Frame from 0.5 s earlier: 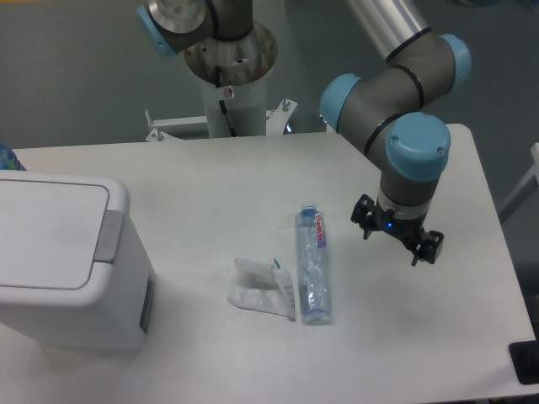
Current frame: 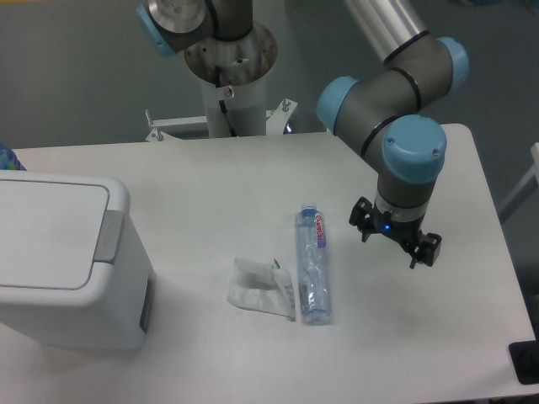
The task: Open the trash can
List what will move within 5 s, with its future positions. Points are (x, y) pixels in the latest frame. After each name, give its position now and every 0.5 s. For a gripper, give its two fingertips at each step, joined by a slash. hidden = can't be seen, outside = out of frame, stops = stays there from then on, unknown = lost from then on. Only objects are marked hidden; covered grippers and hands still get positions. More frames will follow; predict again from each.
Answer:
gripper: (413, 262)/(368, 238) (395, 272)/(345, 257) (341, 282)/(286, 272) (269, 272)/(208, 263) (210, 248)/(145, 237) (184, 248)/(119, 236) (179, 254)/(115, 241) (180, 257)/(116, 244) (227, 259)/(161, 251) (356, 266)/(297, 263) (397, 277)/(344, 264)

